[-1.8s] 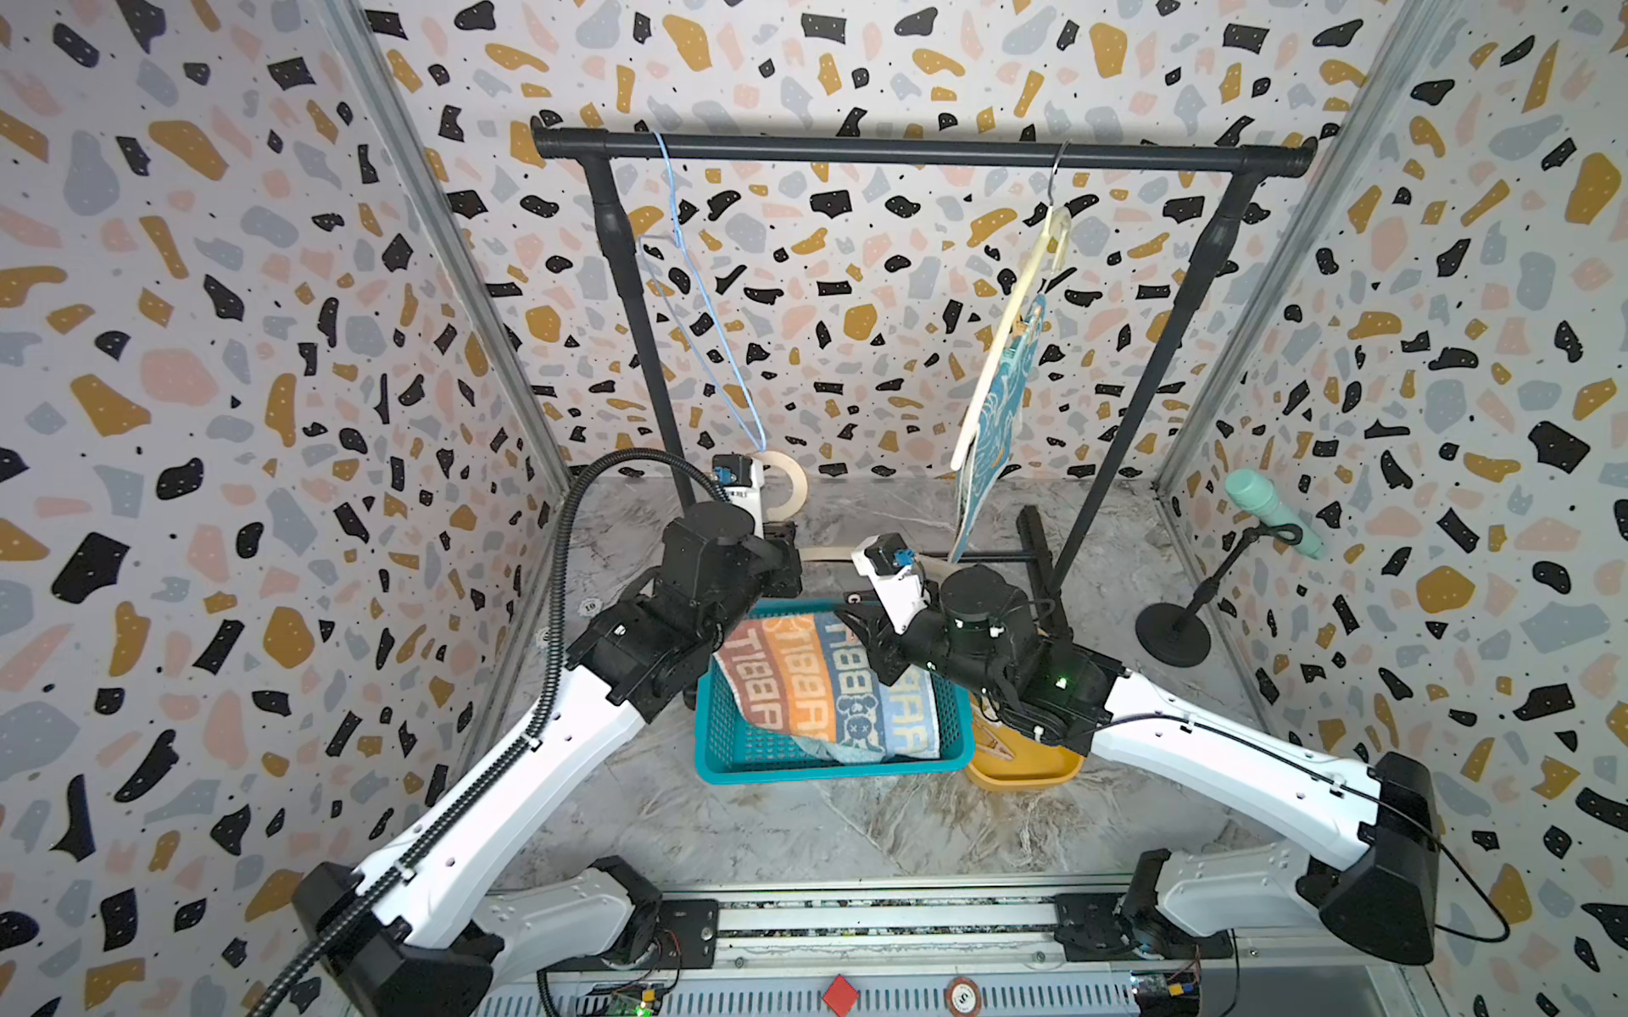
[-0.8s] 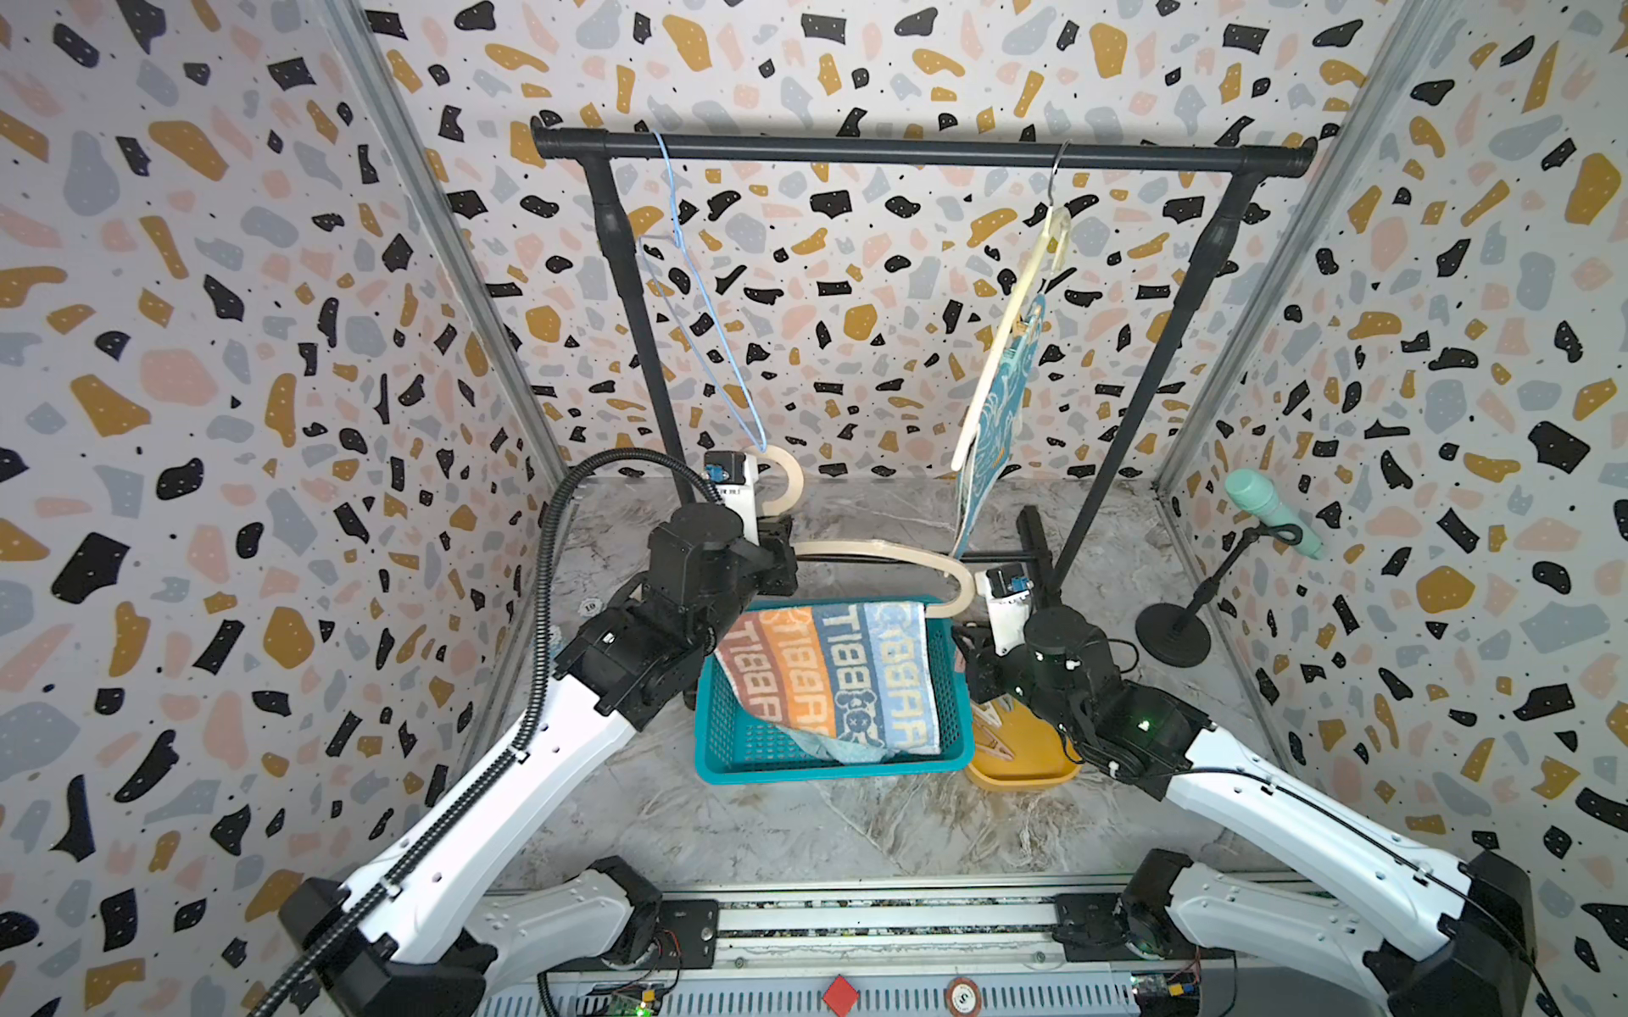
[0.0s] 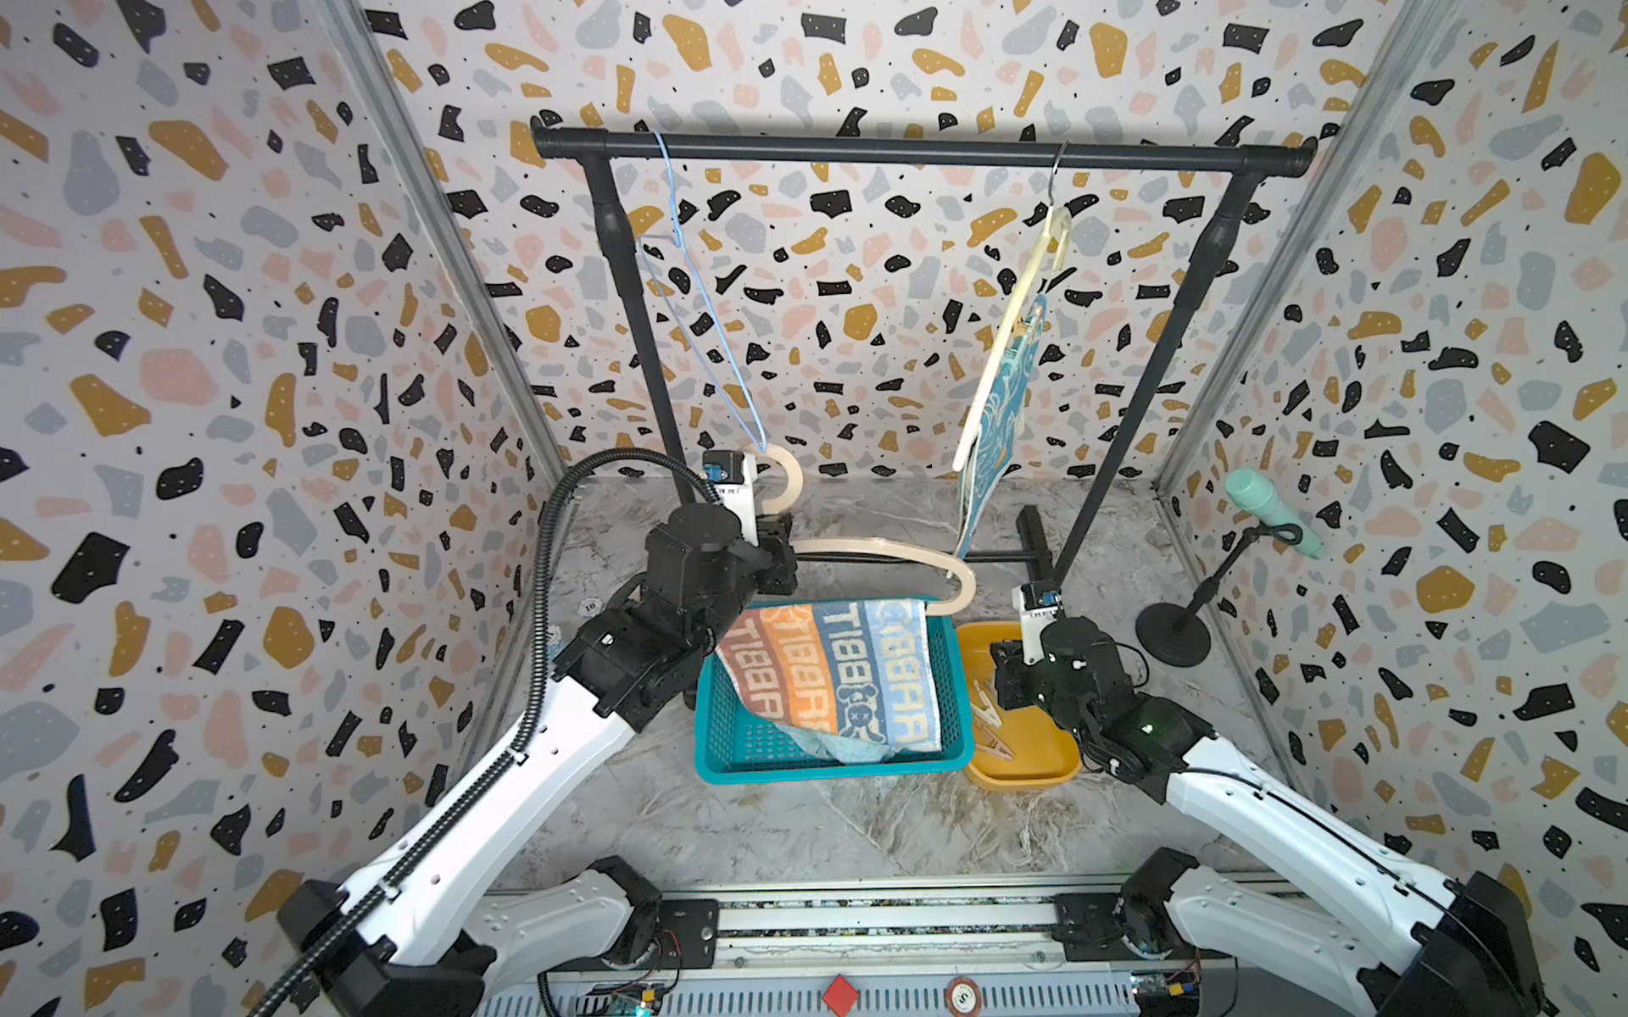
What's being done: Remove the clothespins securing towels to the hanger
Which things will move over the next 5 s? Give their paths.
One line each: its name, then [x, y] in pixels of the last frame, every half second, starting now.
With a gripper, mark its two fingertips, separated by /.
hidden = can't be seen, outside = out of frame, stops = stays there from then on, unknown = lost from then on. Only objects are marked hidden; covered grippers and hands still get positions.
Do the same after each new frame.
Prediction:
beige plastic hanger: [776, 557] [774, 558] [773, 559] [773, 559] [771, 559] [768, 557] [766, 536] stops
orange and blue lettered towel: [827, 671] [827, 673] [827, 675] [827, 676] [824, 676] [824, 674] [822, 646] [822, 644] stops
robot's left gripper: [777, 519]/[788, 519] [776, 522]/[787, 522] [776, 522]/[787, 523] [776, 524]/[787, 524] [775, 524]/[786, 524] [772, 522]/[783, 522] [766, 499]/[777, 499] [766, 494]/[778, 495] [766, 495]/[778, 496] [763, 494]/[775, 495] [746, 490]/[758, 490]
robot's right gripper: [995, 647]/[1003, 645] [1010, 671]/[1018, 670] [1021, 682]/[1029, 682] [1018, 685]/[1042, 685] [1014, 671]/[1042, 671] [989, 649]/[1015, 646] [941, 646]/[962, 633] [925, 641]/[938, 630] [907, 633]/[914, 626] [912, 625]/[912, 624] [924, 620]/[925, 620]

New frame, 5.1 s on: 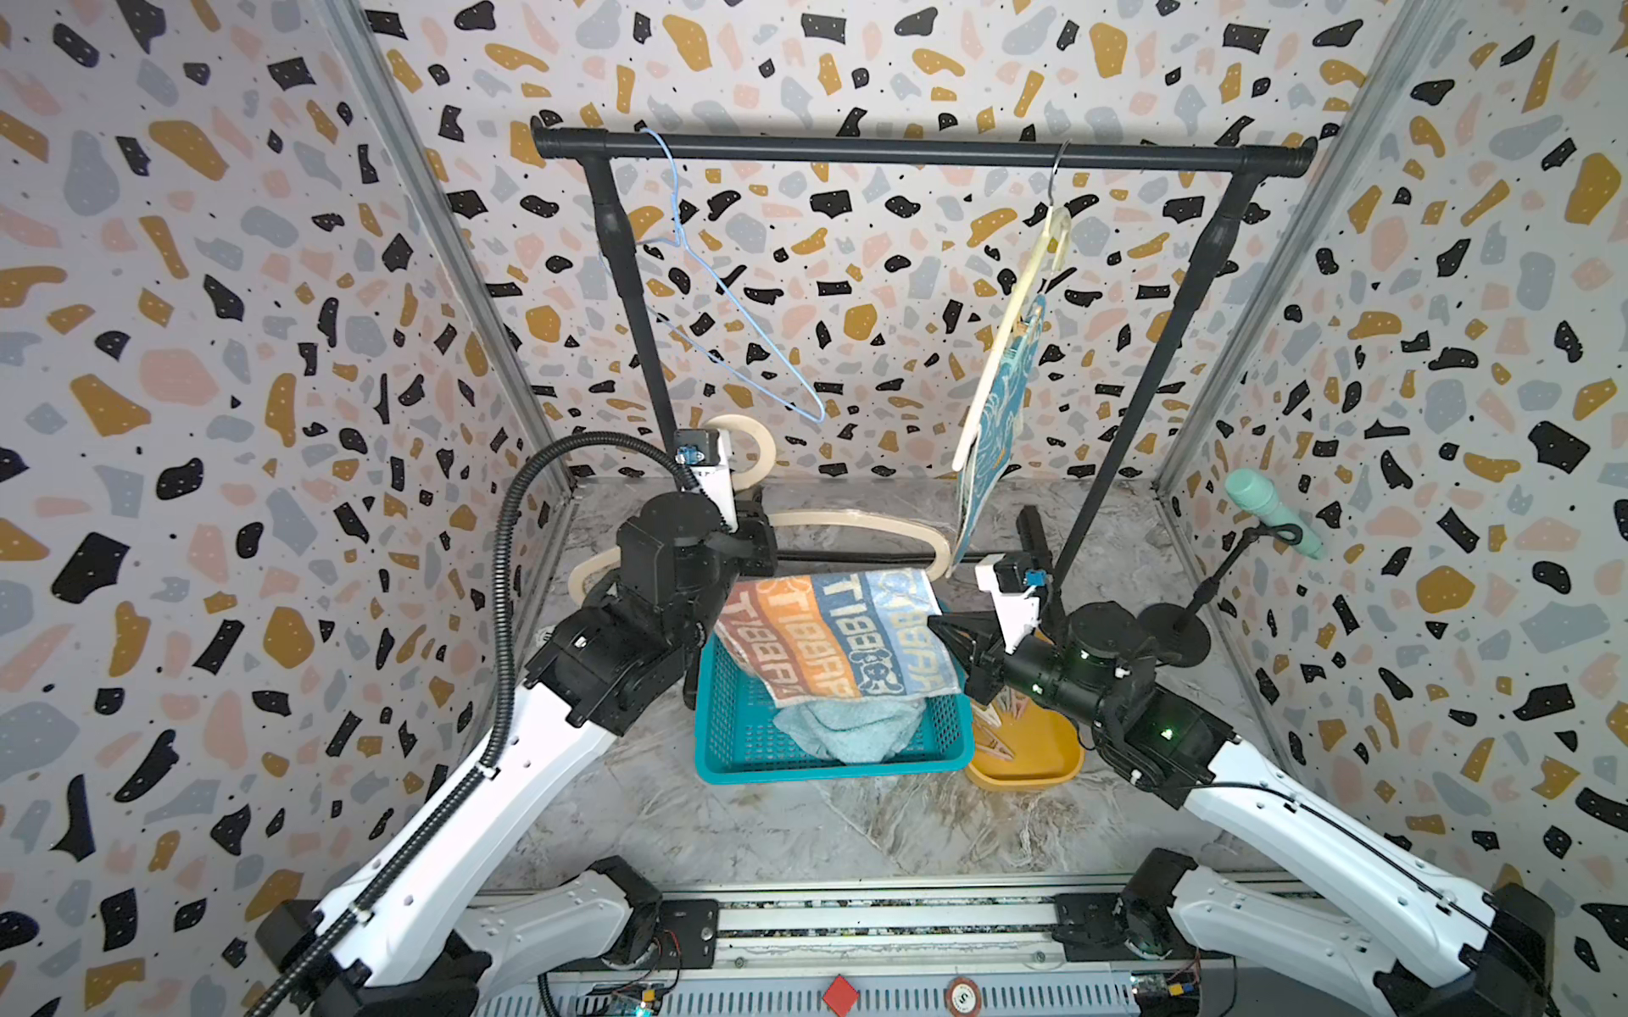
beige plastic hanger: [753, 529] [741, 534] [728, 538] [715, 542] [705, 547] [702, 549] [696, 552] [693, 554] [688, 546] [670, 534] [651, 538]
orange and blue lettered towel: [834, 636] [859, 632] [886, 626] [911, 628] [926, 631] [961, 636] [1010, 631] [1099, 671] [1057, 656] [958, 639] [937, 652]
light blue wire hanger: [725, 295] [722, 298] [714, 301] [702, 303] [689, 303] [682, 303] [677, 303] [677, 303] [676, 303] [686, 303] [694, 303]
robot's left gripper: [744, 490]/[756, 490] [732, 494]/[744, 494] [716, 496]/[729, 496] [700, 501]/[713, 500] [694, 504]/[707, 502] [692, 506]/[705, 505] [686, 509]/[699, 508] [683, 514]/[696, 512] [675, 505]/[688, 504] [647, 489]/[661, 487] [620, 496]/[634, 493]
robot's right gripper: [931, 618]/[931, 618] [957, 618]/[958, 617] [990, 598]/[991, 598] [1010, 592]/[1011, 591] [1038, 584]/[1039, 583] [1078, 576]/[1079, 575] [1107, 557]/[1107, 557] [1129, 539]/[1130, 538] [1070, 534]/[1070, 534] [1015, 531]/[1016, 530] [956, 527]/[957, 526]

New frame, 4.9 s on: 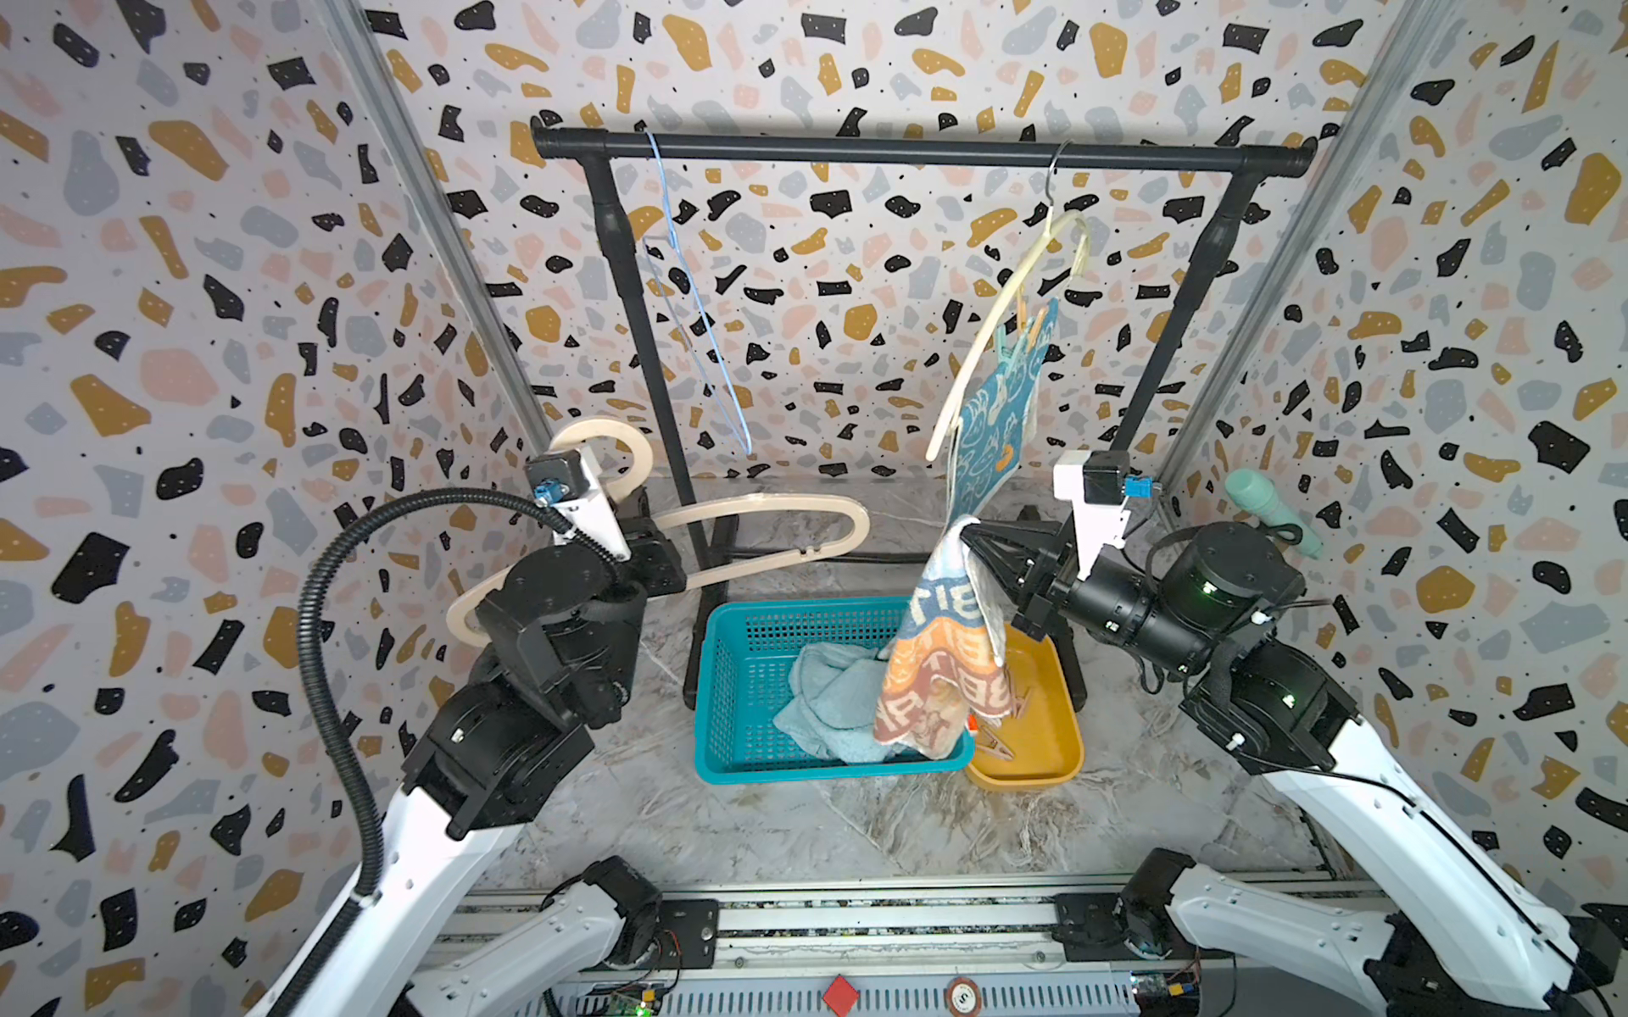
beige plastic hanger: [654, 536] [639, 543] [623, 549] [623, 549] [623, 549] [621, 551] [623, 554] [629, 556] [665, 557] [711, 565] [732, 573]
orange and blue lettered towel: [946, 651] [898, 659] [850, 666] [839, 682] [824, 697] stops
robot's left gripper: [625, 494]/[639, 491] [603, 499]/[617, 496] [591, 502]/[606, 499] [590, 503]/[604, 500] [589, 503]/[604, 500] [587, 503]/[603, 500] [588, 505]/[603, 503] [596, 505]/[611, 503] [642, 507]/[656, 507] [705, 517]/[718, 518] [738, 520]/[750, 522]
robot's right gripper: [961, 528]/[962, 527] [920, 528]/[921, 527] [873, 576]/[873, 575] [829, 629]/[829, 628] [795, 673]/[795, 673] [758, 700]/[759, 699] [749, 722]/[749, 721] [741, 692]/[757, 675] [817, 689]/[830, 672] [947, 633]/[963, 602] [929, 638]/[942, 609]

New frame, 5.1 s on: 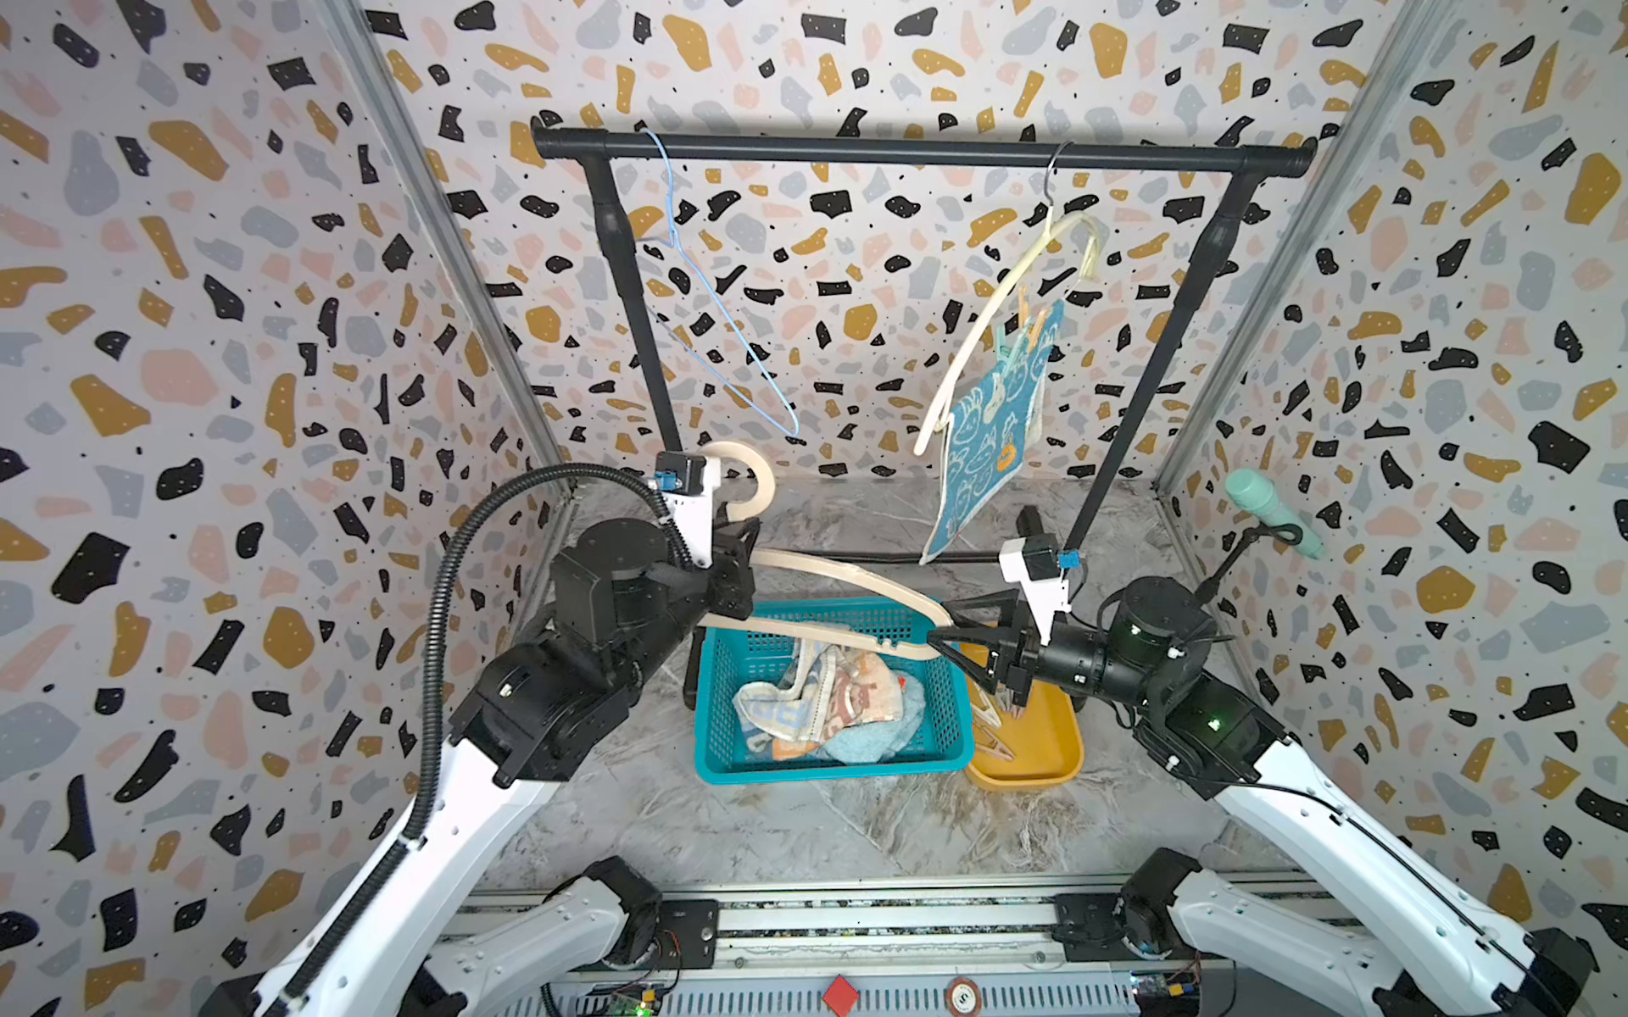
beige plastic hanger: [735, 575] [746, 571] [764, 565] [821, 546] [867, 520] [889, 484] [890, 435] [888, 374] [879, 361] [867, 361] [844, 375]
robot's left gripper: [741, 520]/[754, 523] [751, 521]/[763, 524] [729, 507]/[783, 517] [718, 503]/[774, 512] [716, 503]/[772, 513] [716, 503]/[772, 512] [713, 502]/[770, 511] stops
robot's right gripper: [929, 635]/[940, 611] [928, 628]/[929, 625] [941, 624]/[943, 621] [988, 617]/[990, 614] [1028, 601]/[1031, 597] [1035, 570]/[1039, 566] [1029, 526]/[1033, 523] [1030, 476]/[1034, 473] [1010, 457]/[1014, 454] [989, 463]/[993, 460] [973, 485]/[978, 482]

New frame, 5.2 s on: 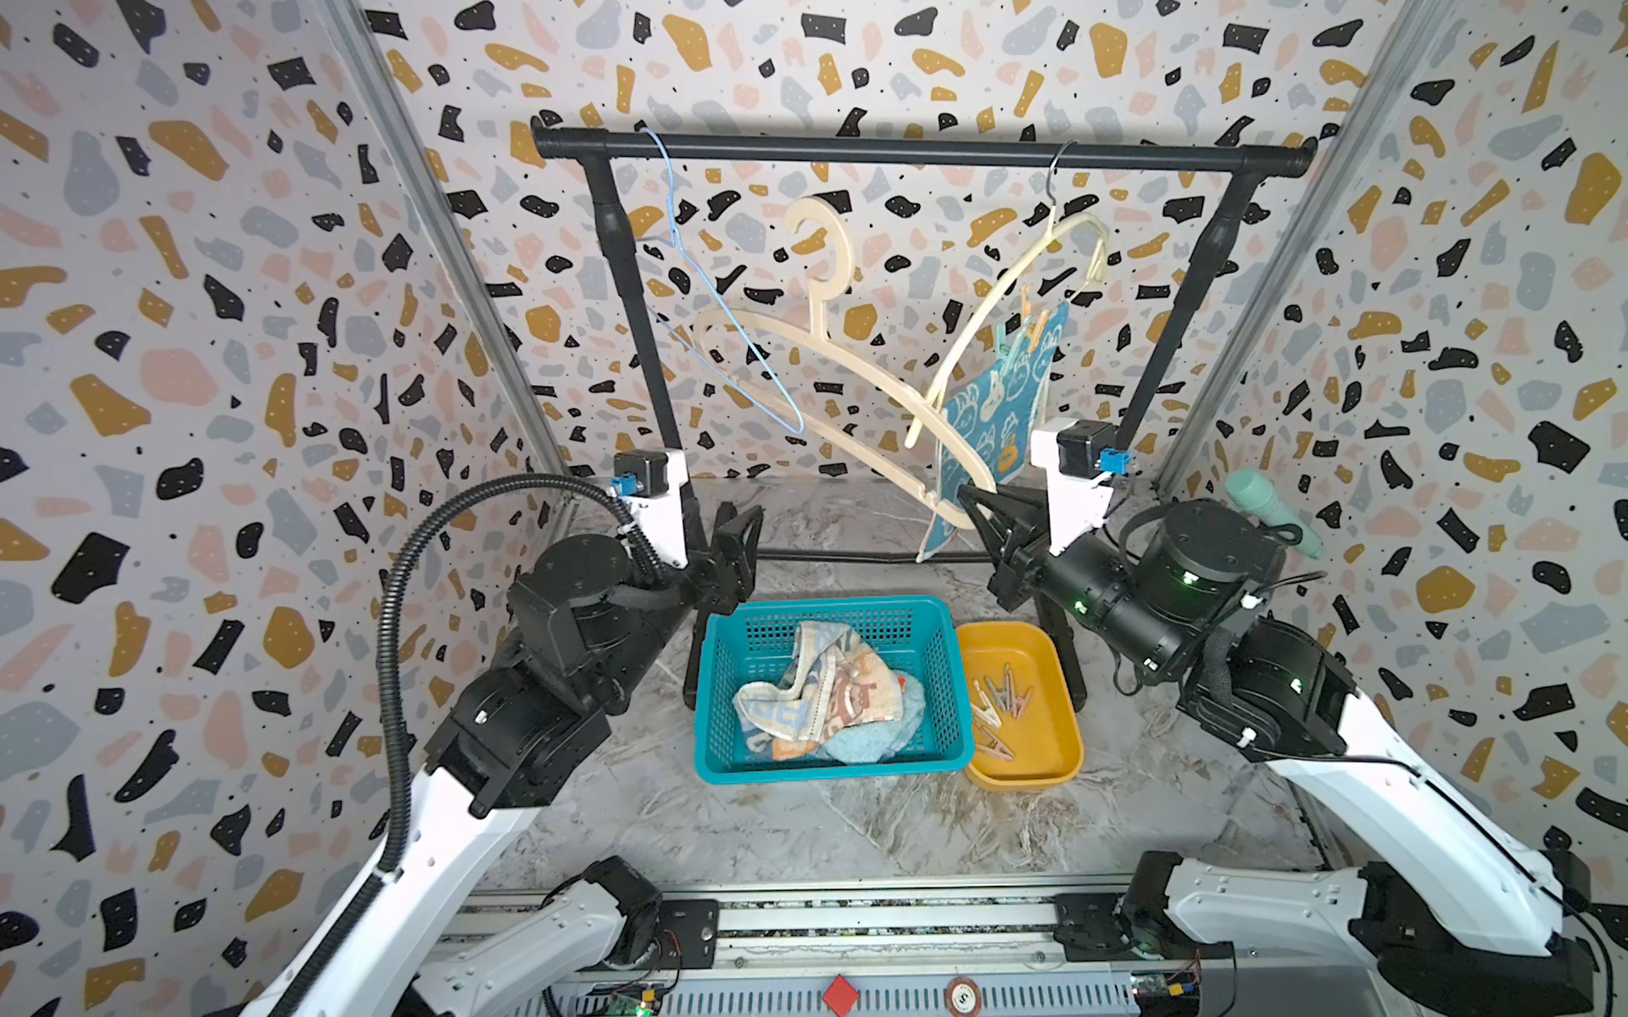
beige plastic hanger: [832, 384] [847, 351] [856, 293] [861, 284] [866, 293] [856, 301] [847, 309] [839, 313] [830, 313] stops
robot's right gripper: [959, 491]/[964, 488] [954, 469]/[959, 467] [953, 424]/[959, 422] [938, 406]/[944, 404] [933, 404]/[939, 402] [915, 434]/[945, 426] [920, 486]/[970, 466] [982, 523]/[1030, 496] [1029, 495]/[1083, 476] [981, 431]/[1031, 423] [1021, 408]/[1060, 405]

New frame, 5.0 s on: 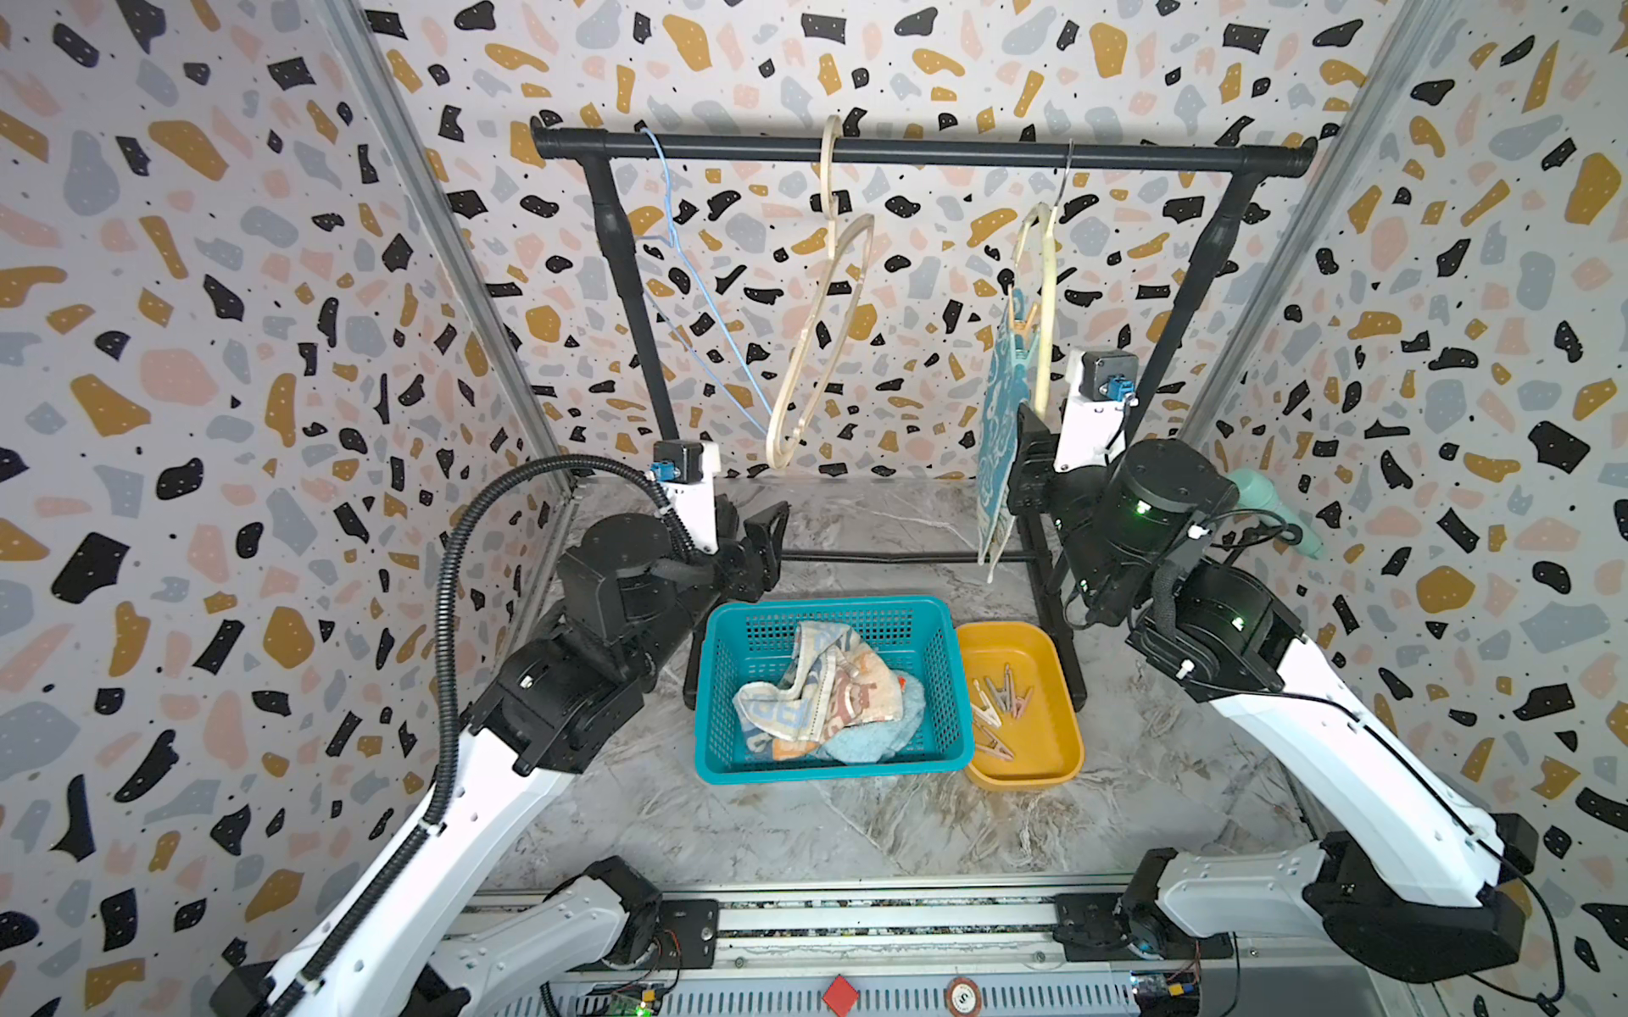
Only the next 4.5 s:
cream hanger with metal hook: [1040, 310] [1043, 306] [1040, 299] [1029, 283] [1026, 262] [1040, 276] [1028, 357] [995, 437] [951, 475] [900, 501]
blue patterned towel: [1007, 430] [1005, 428] [999, 424] [990, 417] [984, 408] [995, 426] [995, 492] [976, 563] [943, 592] [903, 600]
light blue wire hanger: [707, 303] [699, 303] [692, 303] [686, 303] [680, 303] stops
orange clothespin: [1015, 315] [1008, 314] [1000, 311] [987, 303] [979, 288] [988, 302] [976, 378] [949, 455] [910, 498] [861, 531]
green clothespin: [1025, 346] [1029, 343] [1023, 342] [1009, 333] [1007, 317] [1020, 332] [1009, 402] [982, 473] [944, 512] [898, 539]
robot's left gripper: [729, 499]/[785, 508] [729, 499]/[785, 508] [729, 499]/[785, 508] [729, 499]/[784, 508] [724, 499]/[780, 507] [722, 499]/[779, 507] [719, 506]/[776, 514] [718, 527]/[774, 537] stops
robot's right gripper: [1021, 408]/[1060, 405] [1034, 401]/[1074, 398] [1053, 396]/[1062, 395] [1045, 388]/[1054, 387] [1044, 380]/[1053, 379] [1072, 390]/[1081, 388] [1082, 461]/[1090, 459] [1045, 532]/[1052, 530] [1028, 545]/[1034, 542] [987, 562]/[992, 559]

